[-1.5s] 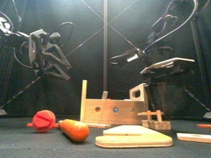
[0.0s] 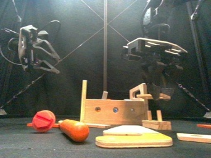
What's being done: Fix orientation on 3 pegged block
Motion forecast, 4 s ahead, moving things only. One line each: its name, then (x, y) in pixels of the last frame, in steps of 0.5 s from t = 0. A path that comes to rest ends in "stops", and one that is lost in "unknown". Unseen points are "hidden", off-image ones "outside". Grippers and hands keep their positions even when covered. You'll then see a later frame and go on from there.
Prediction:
wooden slat with holes: (153, 96) (155, 106) (156, 106) (155, 107) (155, 107) (155, 109) (157, 111) (157, 114) (157, 115)
robot's left gripper: (52, 61) (51, 62) (50, 63) (49, 65) (48, 67) stops
robot's right gripper: (159, 85) (159, 94) (159, 94) (157, 96) (158, 96) (157, 96) (159, 100) (160, 103) (158, 103)

